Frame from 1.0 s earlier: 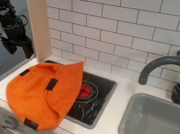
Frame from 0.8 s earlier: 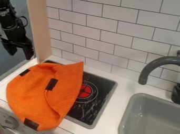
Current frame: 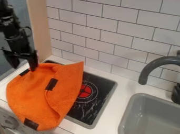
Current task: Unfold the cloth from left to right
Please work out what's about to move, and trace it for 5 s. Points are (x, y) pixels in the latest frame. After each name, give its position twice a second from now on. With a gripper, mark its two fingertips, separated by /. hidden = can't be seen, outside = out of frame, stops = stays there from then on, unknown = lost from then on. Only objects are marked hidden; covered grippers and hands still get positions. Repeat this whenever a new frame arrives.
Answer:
orange cloth: (44, 94) (44, 94) (44, 94) (44, 94) (43, 94) (42, 94) (42, 94) (43, 93) (46, 93) (52, 93) (55, 93)
black robot gripper: (15, 68)/(33, 70) (34, 74)/(52, 77) (40, 79)/(58, 83) (40, 82)/(56, 86) (42, 85)/(53, 88) (48, 86)/(51, 87) (58, 80)/(61, 80) (68, 74)/(70, 74) (87, 77)/(90, 78) (101, 85)/(104, 85) (100, 86)/(107, 88)

